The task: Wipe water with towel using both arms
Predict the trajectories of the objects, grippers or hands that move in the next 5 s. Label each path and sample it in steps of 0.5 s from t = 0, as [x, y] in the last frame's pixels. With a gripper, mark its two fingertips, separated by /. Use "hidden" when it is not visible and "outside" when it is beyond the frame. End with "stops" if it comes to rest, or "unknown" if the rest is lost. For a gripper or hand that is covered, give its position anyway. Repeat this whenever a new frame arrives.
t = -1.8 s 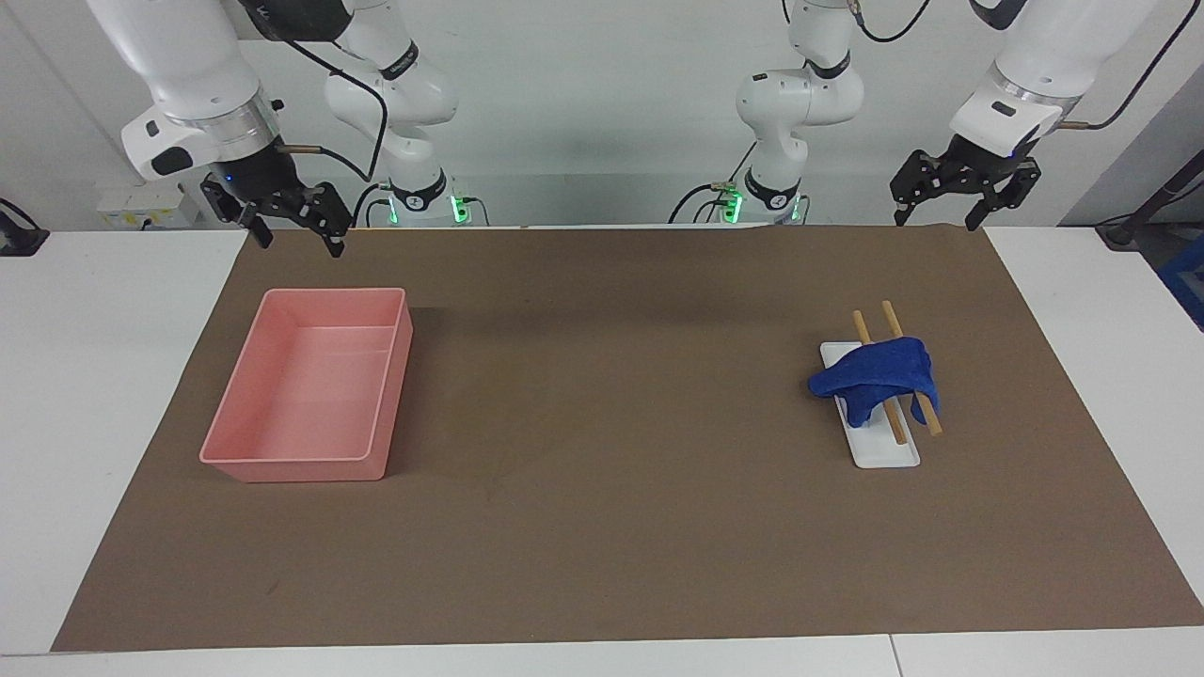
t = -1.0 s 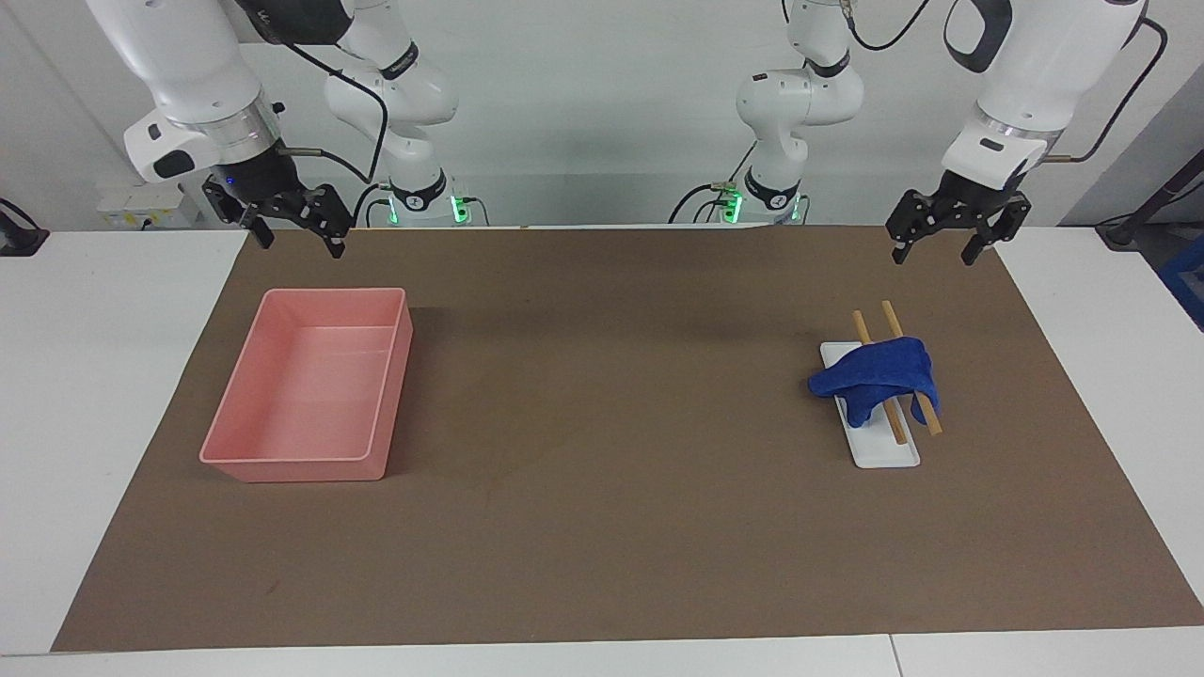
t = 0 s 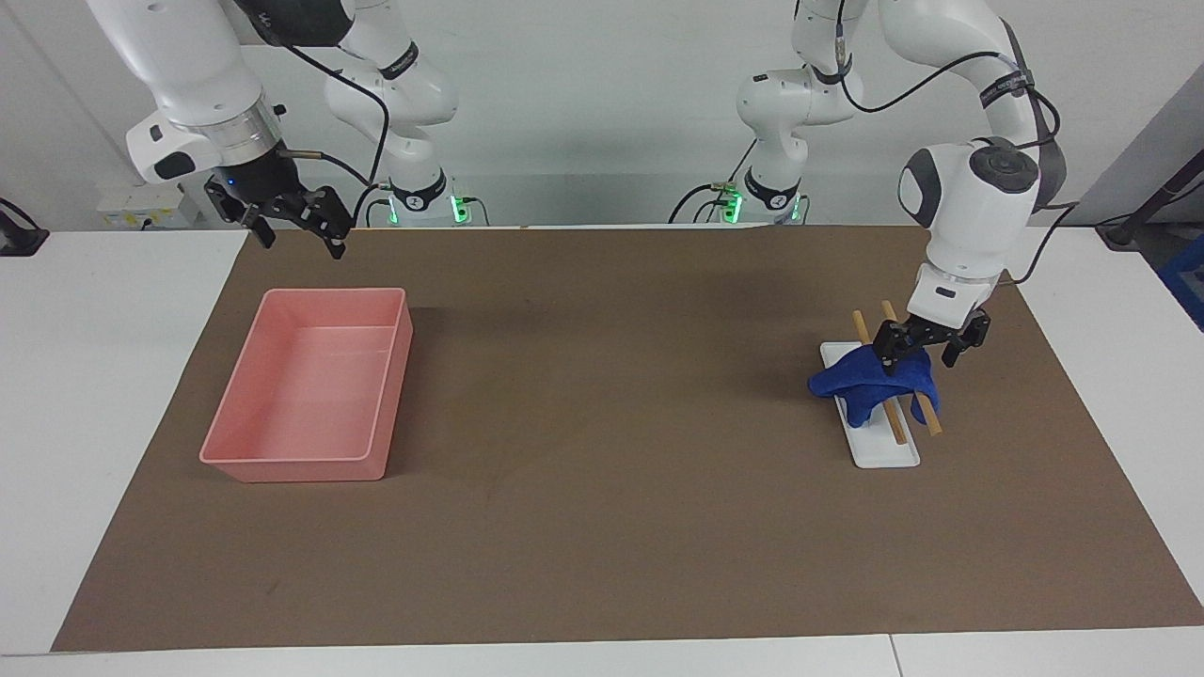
blue towel: [877, 376] [877, 378] [877, 381] [878, 382] [889, 373] [887, 335] [837, 309] [791, 285] [741, 266] [683, 259] [658, 243]
robot's left gripper: [893, 370]/[949, 361] [888, 372]/[941, 364] [899, 374]/[931, 369] [910, 373]/[929, 370] [927, 360]/[936, 359] [923, 316]/[930, 314] [874, 294]/[878, 291] [830, 276]/[831, 273] [784, 247]/[784, 244] [715, 249]/[716, 246] [691, 228]/[693, 227]
robot's right gripper: [273, 243]/[338, 253] [275, 242]/[340, 252] [276, 243]/[340, 254] [277, 243]/[341, 254] [279, 242]/[342, 253] [279, 243]/[343, 254] [281, 241]/[344, 254] [322, 237]/[380, 247] [412, 231]/[462, 237] [517, 204]/[553, 222] [602, 198]/[626, 226]

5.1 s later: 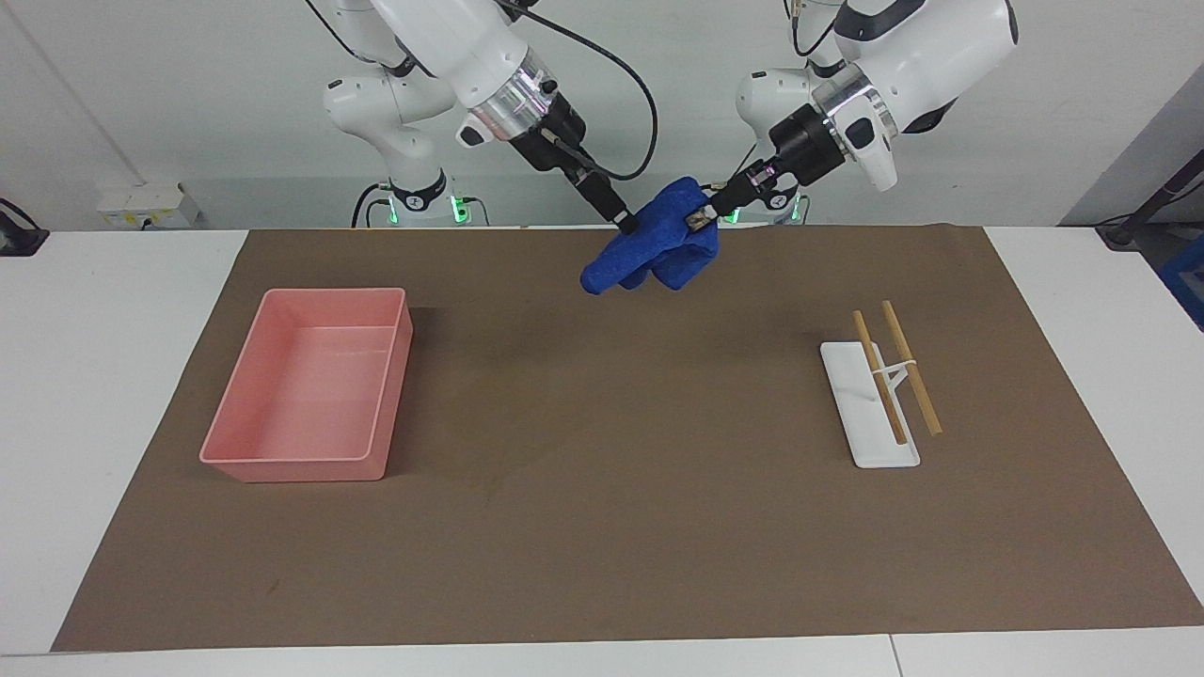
blue towel: [655, 241] [660, 228] [663, 229] [664, 228] [653, 229] [616, 234] [567, 241] [540, 255] [552, 274] [555, 293] [550, 314]
robot's left gripper: [691, 226]/[693, 224] [689, 209]/[693, 209] [694, 208]/[697, 209] [692, 211]/[695, 211] [689, 209]/[697, 210] [711, 227]/[737, 225] [781, 267]/[820, 259] [841, 272]/[895, 266] [867, 282]/[928, 279] [891, 261]/[954, 259] [888, 260]/[951, 259]
robot's right gripper: [610, 200]/[632, 229] [642, 215]/[656, 248] [655, 215]/[672, 247] [666, 227]/[676, 244] [662, 237]/[665, 242] [631, 233]/[634, 239] [557, 242]/[561, 247] [532, 257]/[538, 262] [542, 278]/[548, 282] [550, 300]/[556, 303] [547, 323]/[552, 327]

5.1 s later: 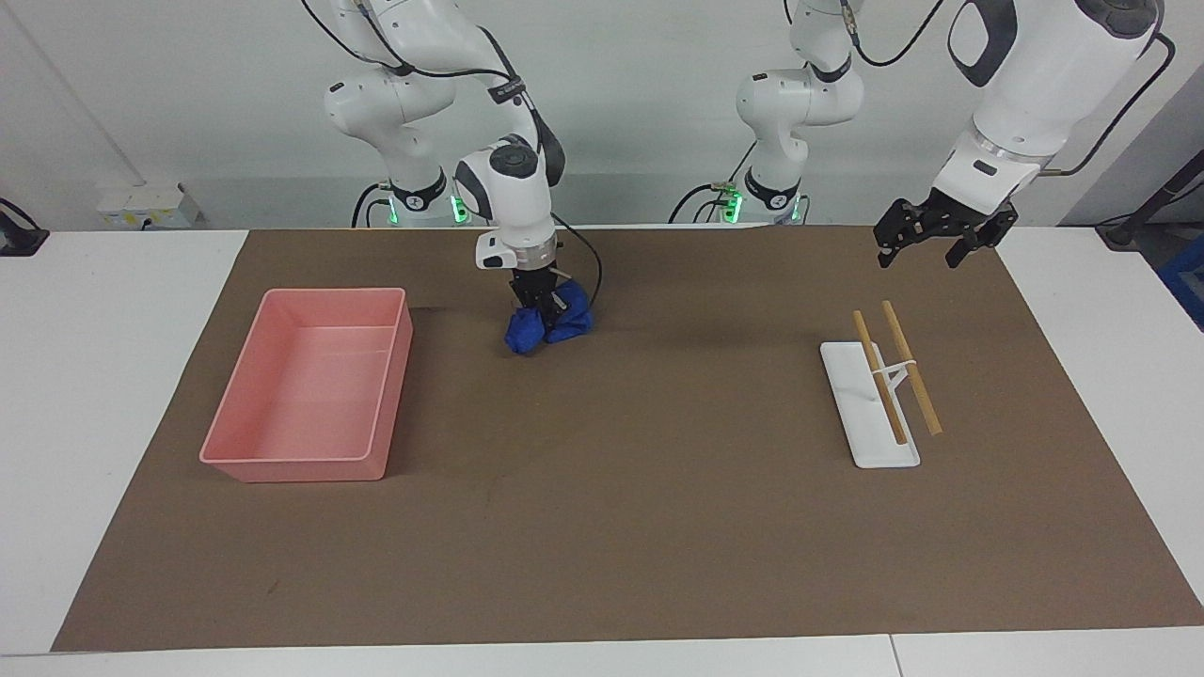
blue towel: [549, 318] [526, 358] [516, 398] [487, 385] [434, 335] [351, 332] [314, 365] [327, 389] stops
robot's right gripper: [544, 328]/[549, 332] [521, 367]/[527, 371] [512, 407]/[517, 411] [505, 405]/[512, 409] [444, 335]/[452, 339] [337, 331]/[345, 334] [298, 384]/[306, 386] [301, 377]/[337, 385] [300, 309]/[359, 316] [262, 249]/[328, 258] [249, 230]/[317, 238]

